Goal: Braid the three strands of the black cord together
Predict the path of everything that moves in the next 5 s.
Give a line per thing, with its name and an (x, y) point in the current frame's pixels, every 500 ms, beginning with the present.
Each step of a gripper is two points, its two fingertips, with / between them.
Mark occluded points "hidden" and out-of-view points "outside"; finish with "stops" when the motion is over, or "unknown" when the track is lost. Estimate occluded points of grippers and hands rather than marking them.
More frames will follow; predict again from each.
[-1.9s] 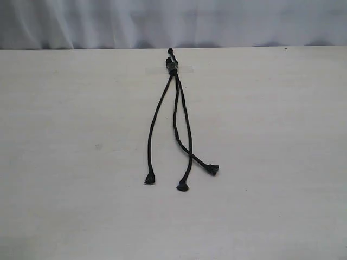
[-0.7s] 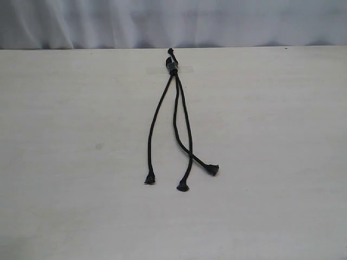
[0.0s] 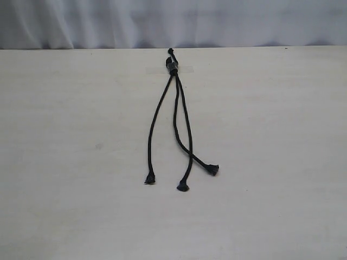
black three-strand cord: (175, 125) (175, 125) (175, 125) (175, 125) (175, 125) (169, 123) (163, 123) (159, 123) (161, 122) (170, 117) (182, 119)
robot's left gripper: outside outside outside outside (32, 178)/(32, 178) (32, 177)/(32, 177) (33, 175)/(34, 174) (36, 173)/(36, 173) (36, 172)/(36, 172) (36, 172)/(36, 172) (38, 167)/(38, 167)
robot's right gripper: outside outside (276, 123)/(279, 123) (189, 147)/(199, 142) (181, 152)/(187, 149) (135, 114)/(138, 114) (104, 138)/(116, 138) (136, 153)/(159, 142) (159, 163)/(162, 160) (214, 120)/(216, 119) (236, 155)/(245, 152)

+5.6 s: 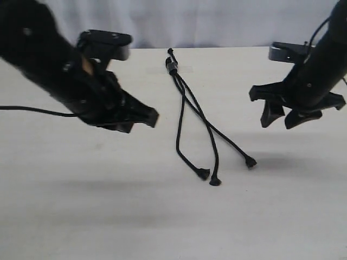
black three-strand cord: (197, 122) (197, 122) (197, 119) (189, 117) (174, 119) (157, 121) stops
robot's left gripper: (128, 129)/(128, 129) (201, 150)/(201, 150) (213, 168)/(225, 175) (229, 118)/(230, 119) (160, 128)/(160, 129) (126, 166)/(129, 168) (83, 89)/(102, 99) (45, 71)/(66, 71) (31, 127)/(52, 126) (30, 147)/(50, 146) (30, 144)/(50, 143)
robot's right gripper: (262, 124)/(286, 126) (301, 146)/(328, 154) (304, 146)/(330, 153) (304, 147)/(330, 153) (301, 147)/(327, 152) (241, 149)/(262, 144) (197, 170)/(220, 163) (139, 177)/(161, 163) (147, 174)/(164, 157) (131, 170)/(149, 155) (146, 171)/(148, 169)

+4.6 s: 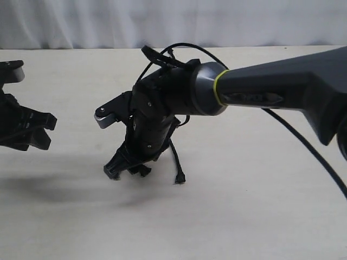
black three-strand cord: (157, 121) (159, 118) (165, 118) (171, 120) (174, 122) stops
robot's left gripper: (30, 147)/(50, 146) (30, 143)/(50, 143) (30, 142)/(50, 142) (52, 149)/(55, 148) (113, 158)/(113, 158) (146, 158)/(146, 158) (155, 165)/(155, 165) (167, 179)/(167, 179) (71, 158)/(71, 158) outside outside
robot's right gripper: (131, 171)/(149, 157) (148, 168)/(150, 166) (199, 136)/(201, 135) (207, 170)/(209, 169) (194, 177)/(200, 176) (212, 147)/(229, 147) (211, 141)/(228, 141) (211, 137)/(228, 139) (258, 150)/(264, 149) (334, 156)/(337, 156) outside

